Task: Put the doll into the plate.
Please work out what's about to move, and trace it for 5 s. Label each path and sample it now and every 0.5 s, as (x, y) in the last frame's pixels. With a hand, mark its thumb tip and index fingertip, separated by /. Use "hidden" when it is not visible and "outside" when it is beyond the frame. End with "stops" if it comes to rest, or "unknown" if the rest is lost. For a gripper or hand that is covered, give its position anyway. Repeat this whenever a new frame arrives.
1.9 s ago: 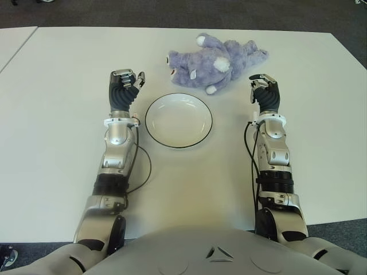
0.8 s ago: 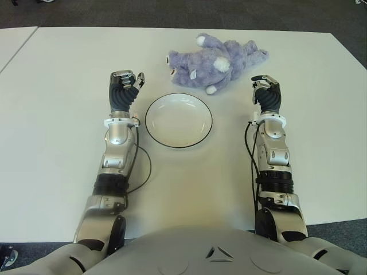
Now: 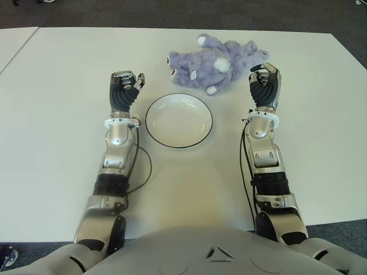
right robot hand: (252, 76)/(250, 70) (251, 71)/(249, 66) (245, 67)/(243, 61) (244, 59)/(240, 51) (244, 51)/(238, 41) (237, 49)/(233, 34) (221, 57)/(223, 31) (214, 69)/(214, 38) (208, 82)/(206, 45) (206, 84)/(205, 48) (207, 81)/(206, 48)

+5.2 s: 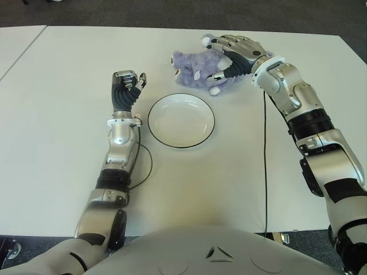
purple plush rabbit: (219, 64) (219, 64) (219, 64) (220, 66) (222, 67) (223, 68) (225, 68) (228, 68) (229, 68) stops
left robot hand: (143, 73)/(129, 85) (141, 72)/(127, 84) (141, 71)/(127, 84) (140, 70)/(126, 83) (139, 69)/(126, 82) (138, 67)/(125, 80) stops
right robot hand: (207, 79)/(206, 47) (210, 77)/(211, 47) (212, 75)/(214, 47) (213, 77)/(217, 49) (213, 78)/(217, 52) (212, 78)/(217, 54) (215, 80)/(219, 57) (221, 81)/(223, 60) (226, 82)/(228, 61) (229, 81)/(233, 61) (234, 76)/(241, 57)

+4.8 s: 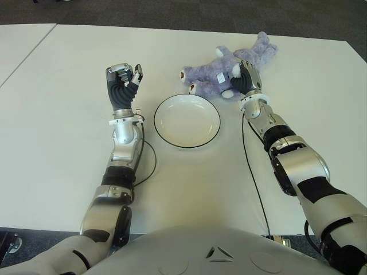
purple plush rabbit: (231, 69) (233, 66) (234, 61) (233, 48) (231, 40) (223, 42) (210, 51) (206, 52) (219, 39) (226, 36) (226, 36)
right robot hand: (232, 80)/(237, 61) (237, 70)/(246, 52) (243, 60)/(255, 42) (248, 49)/(263, 30) (250, 43)/(265, 23) (244, 43)/(258, 20) (229, 49)/(241, 22) (229, 50)/(240, 23) (241, 43)/(252, 24) (241, 46)/(253, 29) (239, 48)/(250, 31)

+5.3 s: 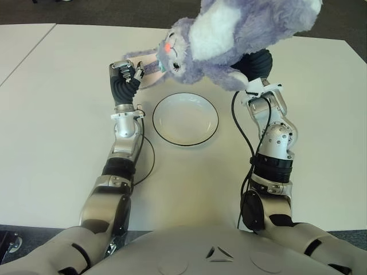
purple plush rabbit: (225, 36) (217, 47) (212, 59) (207, 66) (205, 68) (204, 69) (201, 70) (191, 69) (177, 67) (171, 70) (174, 71)
left robot hand: (140, 62)/(128, 76) (142, 62)/(128, 76) (142, 62)/(129, 76) (140, 61)/(127, 75) (137, 59)/(124, 73) (133, 57)/(123, 71) stops
right robot hand: (238, 49)/(248, 33) (228, 56)/(236, 40) (221, 68)/(227, 50) (216, 76)/(223, 57) (214, 80)/(221, 60) (214, 81)/(222, 61) (213, 82)/(223, 62) (211, 81)/(222, 61) (208, 82)/(216, 63) (204, 86)/(210, 64) (204, 85)/(207, 60)

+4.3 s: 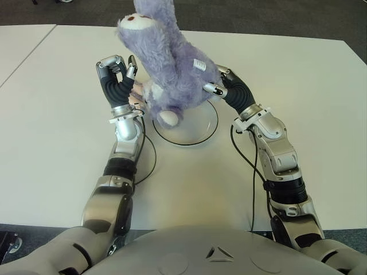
purple plush rabbit: (170, 69) (173, 71) (175, 73) (178, 74) (181, 74) (182, 74) (183, 75) (186, 77) (191, 80) (195, 84) (199, 89)
left robot hand: (132, 56)/(123, 70) (132, 56)/(123, 70) (132, 55)/(123, 69) (131, 55)/(123, 69) (130, 55)/(123, 69) (130, 55)/(123, 69) (130, 55)/(122, 69) (125, 55)/(119, 69) (115, 55)/(111, 71) (109, 55)/(107, 72) (112, 55)/(108, 72)
right robot hand: (204, 87)/(211, 65) (204, 86)/(208, 61) (205, 85)/(205, 58) (205, 84)/(206, 56) (206, 83)/(210, 57) (208, 83)/(213, 56) (210, 82)/(216, 55) (215, 80)/(222, 55) (224, 77)/(232, 54) (231, 73)/(241, 52) (238, 70)/(248, 49)

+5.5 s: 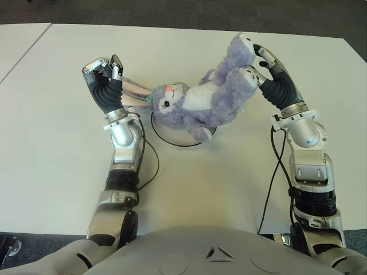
left robot hand: (115, 56)/(110, 72) (114, 56)/(110, 72) (114, 56)/(110, 73) (117, 57)/(112, 73) (120, 59)/(115, 73) (128, 63)/(121, 77) (140, 70)/(129, 82) (148, 78)/(137, 87) (152, 81)/(140, 89) stops
right robot hand: (247, 67)/(253, 46) (271, 60)/(273, 34) (283, 53)/(284, 29) (292, 45)/(297, 25) (291, 43)/(305, 26) (275, 58)/(288, 46) (258, 74)/(269, 63) (250, 81)/(257, 71) (247, 81)/(251, 71) (243, 81)/(248, 69) (245, 79)/(250, 66)

